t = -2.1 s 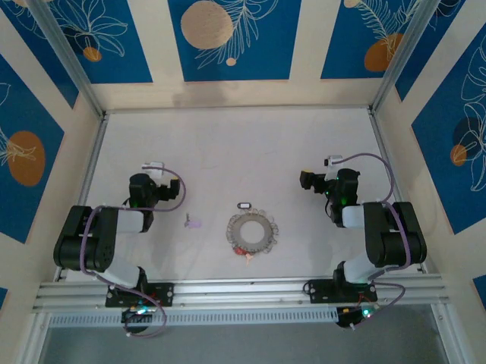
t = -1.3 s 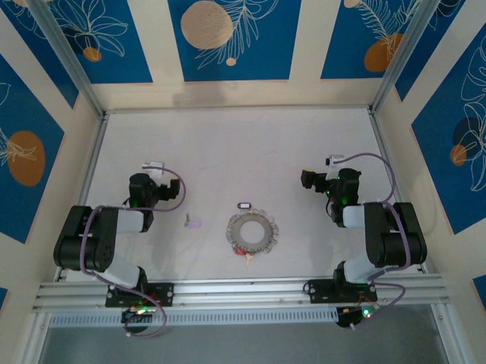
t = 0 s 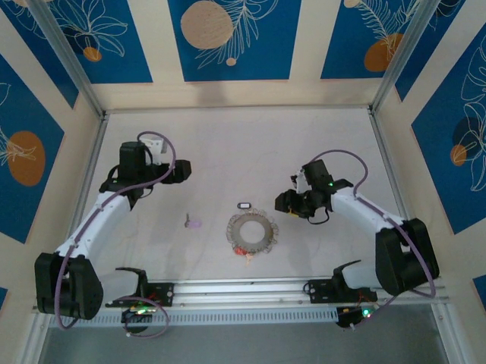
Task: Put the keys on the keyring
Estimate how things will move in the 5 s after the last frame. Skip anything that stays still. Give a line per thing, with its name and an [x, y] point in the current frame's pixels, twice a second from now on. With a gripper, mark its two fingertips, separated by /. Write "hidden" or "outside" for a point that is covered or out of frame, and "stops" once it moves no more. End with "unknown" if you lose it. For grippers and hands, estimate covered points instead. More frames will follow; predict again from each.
metal key ring disc: [252, 232] [252, 232] [251, 232] [250, 231] [249, 231] [249, 231] [252, 229] [262, 216] stops
robot's right gripper: [276, 207]/[287, 211] [272, 210]/[278, 212] [269, 217]/[274, 218] [266, 219]/[269, 220] [265, 216]/[269, 216] [266, 217]/[271, 218] [269, 217]/[270, 217] [281, 203]/[282, 203] [266, 210]/[272, 210] [281, 229]/[287, 230] [280, 226]/[282, 227]

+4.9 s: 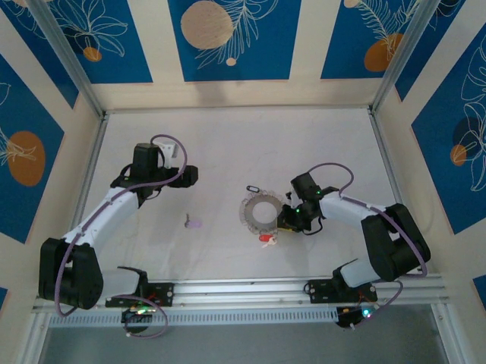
metal key ring disc: [264, 213] [261, 213] [254, 207] [250, 206] [246, 204] [242, 202] [246, 199] [248, 207] [240, 206] stops
robot's left gripper: [171, 170]/[195, 172] [173, 169]/[197, 172] [209, 178]/[225, 195] [238, 198]/[239, 226] [246, 199]/[246, 218] [247, 194]/[248, 209] [241, 190]/[244, 207] [234, 189]/[235, 198] [238, 195]/[238, 202] [239, 195]/[240, 200] [240, 198]/[240, 198]
robot's right gripper: [279, 226]/[283, 227] [279, 224]/[280, 225] [270, 216]/[270, 216] [265, 209]/[266, 209] [261, 202]/[262, 202] [259, 202]/[259, 202] [255, 195]/[255, 195] [250, 194]/[251, 194] [245, 194]/[245, 194] stops

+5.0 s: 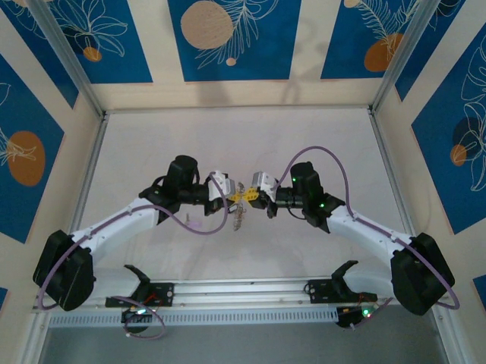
metal key ring disc: [239, 206] [241, 211] [243, 217] [242, 218] [242, 218] [241, 214] [241, 219] [242, 221] [242, 218] [236, 220] [239, 216]
robot's left gripper: [240, 198]/[240, 198] [240, 199]/[240, 199] [241, 203]/[241, 203] [239, 206]/[239, 206] [240, 207]/[240, 207] [235, 197]/[235, 208] [233, 199]/[234, 209] [235, 200]/[235, 206] [235, 205]/[236, 210] [236, 205]/[236, 206] [237, 204]/[237, 204]
robot's right gripper: [243, 197]/[243, 196] [252, 202]/[254, 191] [250, 211]/[251, 202] [246, 213]/[245, 204] [243, 210]/[243, 205] [242, 202]/[242, 202] [242, 205]/[242, 204] [241, 208]/[241, 208] [241, 206]/[241, 205] [238, 206]/[238, 206] [246, 202]/[247, 195]

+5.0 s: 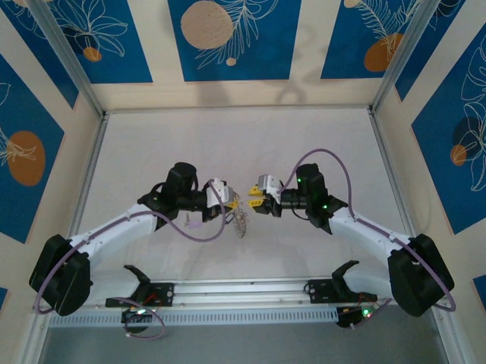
robot's right gripper: [247, 202]/[248, 194] [247, 209]/[246, 202] [244, 209]/[244, 204] [243, 204]/[243, 203] [241, 203]/[242, 202] [244, 208]/[244, 207] [243, 207]/[243, 207] [247, 205]/[247, 201] [249, 202]/[249, 196] [246, 203]/[246, 198] [245, 202]/[245, 201]

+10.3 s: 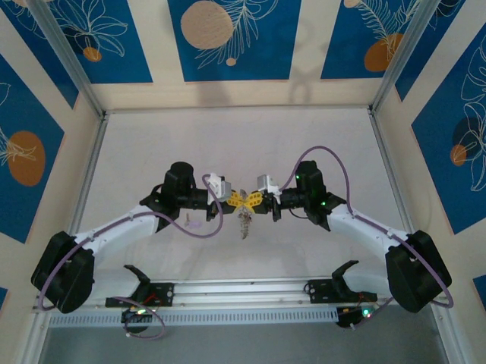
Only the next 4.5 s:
robot's right gripper: [244, 204]/[244, 204] [245, 205]/[245, 205] [246, 209]/[246, 209] [248, 211]/[248, 205] [251, 206]/[252, 199] [250, 202]/[251, 196] [249, 202]/[249, 202] [249, 208]/[249, 208] [252, 206]/[253, 200] [254, 204]/[254, 202]

